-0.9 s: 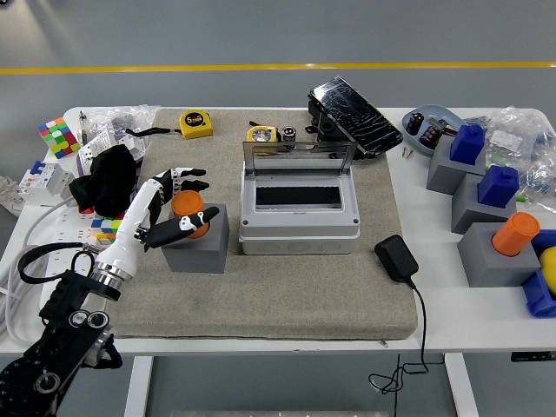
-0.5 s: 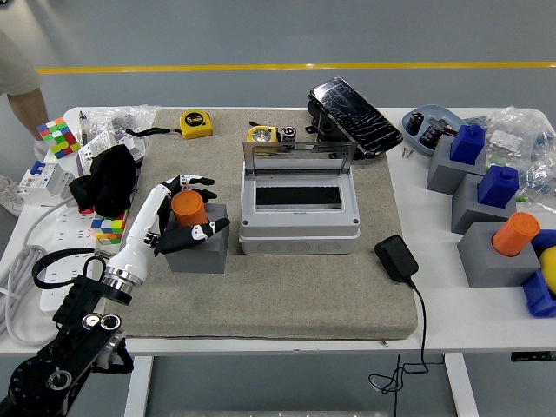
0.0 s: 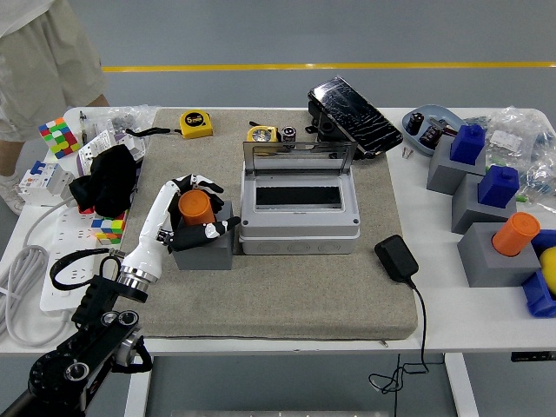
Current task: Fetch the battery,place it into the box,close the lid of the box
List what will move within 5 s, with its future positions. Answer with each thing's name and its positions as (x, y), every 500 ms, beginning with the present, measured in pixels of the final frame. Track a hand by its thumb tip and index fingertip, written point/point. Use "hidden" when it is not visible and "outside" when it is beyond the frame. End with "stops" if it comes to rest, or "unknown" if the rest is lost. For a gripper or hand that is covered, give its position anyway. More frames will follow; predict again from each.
orange cylindrical battery: (198, 214) (200, 208) (235, 196) (302, 183) (302, 188) (295, 200) (302, 204) (313, 204) (320, 204) stops
tinted transparent box lid: (299, 157) (299, 157) (299, 157) (299, 157) (299, 157) (299, 157) (299, 157) (299, 157) (299, 157) (298, 167) (300, 186)
white and black robot hand: (239, 220)/(222, 191) (247, 214)/(222, 198) (283, 212)/(258, 193) (342, 218)/(329, 180) (339, 223)/(327, 187) (341, 227)/(333, 186) (368, 222)/(360, 185) (339, 179)/(329, 138) (309, 161)/(295, 115) (307, 195)/(295, 153) (310, 218)/(297, 180)
human hand on the left: outside outside (106, 88)/(102, 96) (140, 85)/(137, 90) (162, 77)/(162, 82) (160, 76)/(160, 81) (155, 78)/(155, 84) (157, 79)/(157, 85) (159, 79)/(159, 85) (160, 80)/(160, 87) (164, 74)/(164, 79)
human hand on the right: outside outside (228, 22)/(235, 34) (272, 87)/(285, 105) (279, 130)/(291, 141) (280, 139)/(292, 150) (280, 140)/(291, 152) (280, 140)/(292, 157) stops

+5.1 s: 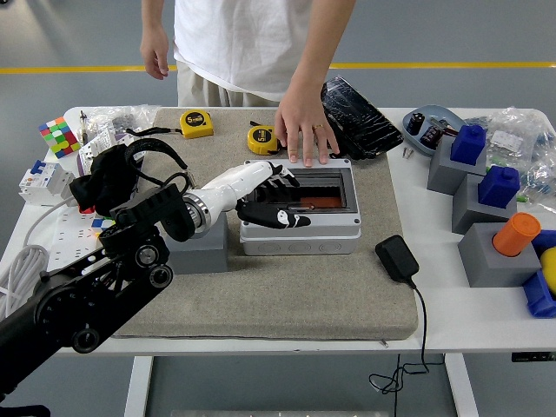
white and black robot hand: (310, 222)/(298, 185) (288, 130)/(275, 89) (189, 69)/(179, 37) (128, 63)/(122, 39) (101, 66)/(92, 43) (82, 70)/(77, 49) (73, 70)/(69, 48) (65, 67)/(60, 42) (72, 71)/(68, 45) (78, 72)/(75, 46) (81, 71)/(77, 45)
human hand on the left: (165, 72)/(165, 77) (135, 48)/(137, 54) outside outside outside outside outside outside outside outside outside
human hand on the right: (282, 144)/(294, 161) (240, 125)/(257, 137) (59, 67)/(68, 82) outside outside outside outside outside outside outside outside

